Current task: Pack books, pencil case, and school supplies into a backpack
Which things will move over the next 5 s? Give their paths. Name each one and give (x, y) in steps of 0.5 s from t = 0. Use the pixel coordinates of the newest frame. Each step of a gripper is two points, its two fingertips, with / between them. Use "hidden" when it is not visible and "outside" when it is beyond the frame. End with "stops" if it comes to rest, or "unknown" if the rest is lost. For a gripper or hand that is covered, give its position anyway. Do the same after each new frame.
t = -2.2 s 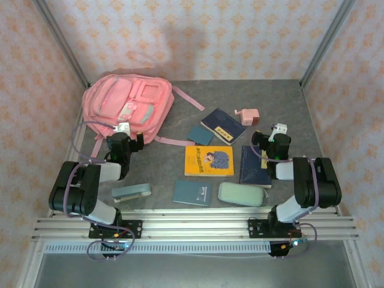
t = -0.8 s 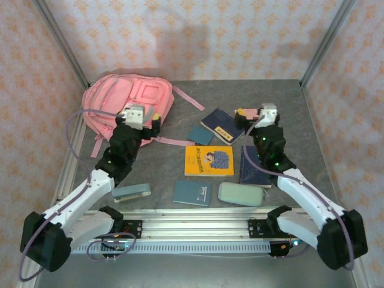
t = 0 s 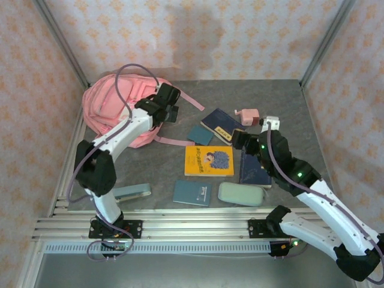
pink backpack: (128, 110) (128, 110) (126, 110) (130, 114) (136, 118) (142, 122) (145, 122) (166, 113) (184, 108) (185, 112) (185, 115)
robot's left gripper: (151, 106)/(173, 112) (147, 114)/(166, 119) (154, 118)/(154, 118) (144, 107)/(144, 107) (155, 103)/(155, 103) (164, 100)/(164, 100) (171, 96)/(171, 96) (169, 105)/(180, 97) (163, 141)/(174, 141) (174, 148)/(181, 149) (177, 151)/(181, 152)
robot's right gripper: (232, 135)/(256, 131) (226, 144)/(249, 138) (224, 147)/(245, 141) (217, 147)/(238, 142) (190, 136)/(207, 134) (168, 136)/(182, 134) (168, 137)/(173, 137) (188, 129)/(188, 130) (207, 126)/(207, 126) (208, 134)/(208, 134) (210, 135)/(211, 135)

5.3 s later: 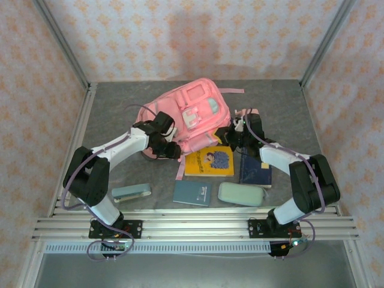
robot's left gripper: (175, 156)/(181, 157) (177, 158)/(179, 158) (176, 155)/(176, 155) (170, 153)/(179, 155) (172, 156)/(182, 155) (171, 146)/(180, 145) (176, 145)/(183, 144) (178, 146)/(182, 144) (175, 147)/(180, 146) (177, 157)/(183, 156) (180, 155)/(185, 155)

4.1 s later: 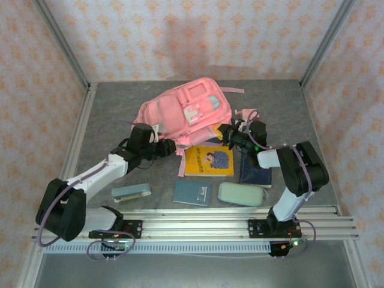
pink backpack: (184, 113) (184, 114) (183, 114) (183, 114) (185, 113) (187, 112) (188, 109) (187, 109) (187, 108) (187, 107) (187, 104)
robot's left gripper: (175, 148)/(179, 147) (177, 157)/(183, 156) (180, 155)/(184, 154) (183, 154)/(184, 154) (179, 154)/(179, 154) (175, 155)/(175, 155) (173, 157)/(173, 157) (173, 153)/(173, 153) (172, 150)/(172, 150) (169, 149)/(176, 148) (173, 137)/(181, 136)
robot's right gripper: (212, 132)/(212, 132) (212, 133)/(212, 133) (212, 132)/(212, 133) (212, 133)/(212, 133) (214, 131)/(214, 131) (216, 125)/(216, 125) (223, 111)/(231, 119) (209, 133)/(217, 139) (204, 130)/(209, 139) (204, 125)/(204, 125) (204, 115)/(204, 116)

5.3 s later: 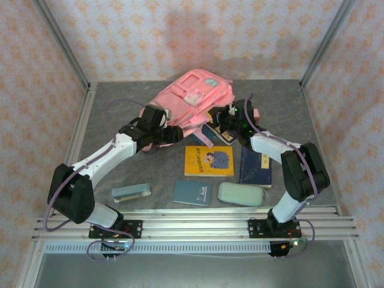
pink backpack: (187, 105) (187, 105) (187, 105) (187, 104) (187, 102) (184, 106) (182, 110) stops
robot's left gripper: (176, 137)/(185, 136) (173, 135)/(183, 133) (170, 127)/(181, 126) (168, 122)/(178, 121) (172, 119)/(180, 116) (179, 115)/(183, 114) (177, 121)/(181, 121) (175, 135)/(181, 135) (171, 139)/(179, 140) (175, 139)/(183, 140) (177, 136)/(181, 136)
robot's right gripper: (203, 114)/(203, 114) (202, 111)/(202, 111) (200, 109)/(201, 110) (196, 105)/(196, 105) (196, 101)/(195, 102) (192, 106)/(192, 106) (192, 113)/(192, 113) stops

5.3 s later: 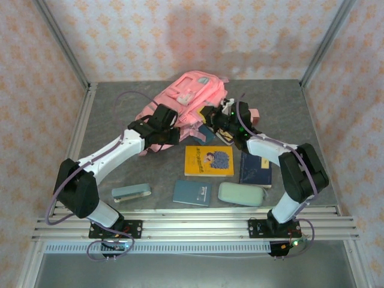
pink backpack: (183, 109) (186, 110) (189, 112) (191, 113) (193, 114) (193, 114) (193, 114) (191, 112) (189, 110) (187, 108) (186, 108)
robot's left gripper: (179, 136)/(179, 137) (173, 143)/(173, 143) (164, 149)/(164, 149) (165, 135)/(173, 134) (155, 138)/(163, 136) (154, 143)/(162, 141) (155, 143)/(162, 142) (156, 143)/(163, 141) (166, 137)/(173, 138) (172, 128)/(180, 131) (171, 127)/(180, 131)
robot's right gripper: (194, 114)/(195, 115) (205, 117)/(206, 117) (210, 111)/(211, 111) (211, 115)/(216, 120) (190, 117)/(198, 114) (179, 129)/(187, 127) (174, 131)/(179, 128) (175, 129)/(175, 129) (181, 96)/(181, 96) (179, 94)/(179, 94) (177, 89)/(177, 89)

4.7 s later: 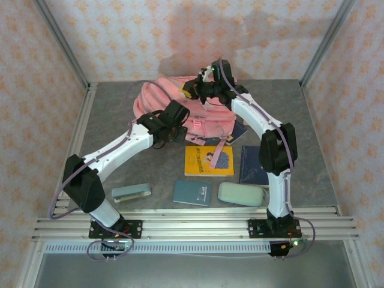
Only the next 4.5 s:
robot's left gripper: (175, 130)/(185, 134) (168, 125)/(177, 129) (168, 126)/(176, 130) (172, 128)/(172, 128) (172, 139)/(172, 139) (175, 145)/(175, 145) (177, 146)/(177, 146) (177, 144)/(177, 144) (176, 144)/(176, 144) (181, 142)/(181, 142)
robot's right gripper: (178, 91)/(178, 91) (176, 90)/(176, 90) (175, 90)/(175, 90) (176, 92)/(176, 92) (179, 98)/(184, 101) (204, 114)/(211, 119) (199, 132)/(206, 142) (208, 132)/(208, 132) (215, 117)/(215, 117) (219, 106)/(226, 112)

